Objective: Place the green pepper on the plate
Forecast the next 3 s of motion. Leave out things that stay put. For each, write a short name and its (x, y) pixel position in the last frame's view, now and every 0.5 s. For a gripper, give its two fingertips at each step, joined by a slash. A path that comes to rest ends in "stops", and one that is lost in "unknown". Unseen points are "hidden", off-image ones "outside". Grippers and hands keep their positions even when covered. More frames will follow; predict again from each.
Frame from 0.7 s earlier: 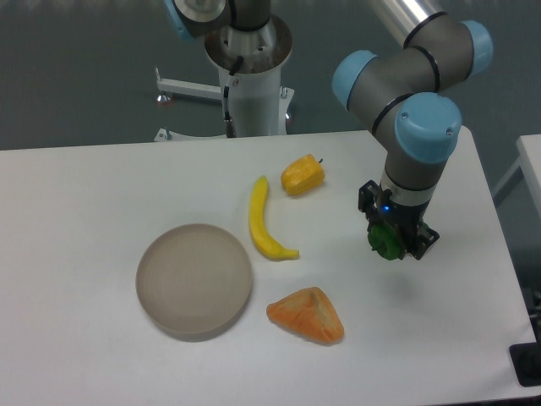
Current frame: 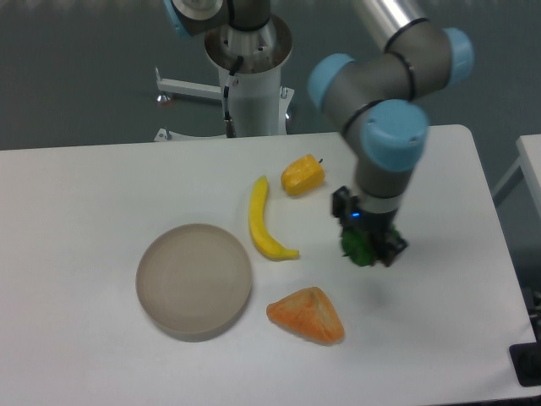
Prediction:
green pepper: (363, 245) (278, 249) (193, 253) (176, 274) stops
gripper: (370, 252)/(363, 245) (252, 263)/(247, 256) (184, 258)/(178, 251) (170, 288)/(152, 269) (192, 291)/(161, 261) (311, 279)/(273, 249) (374, 269)/(341, 234)

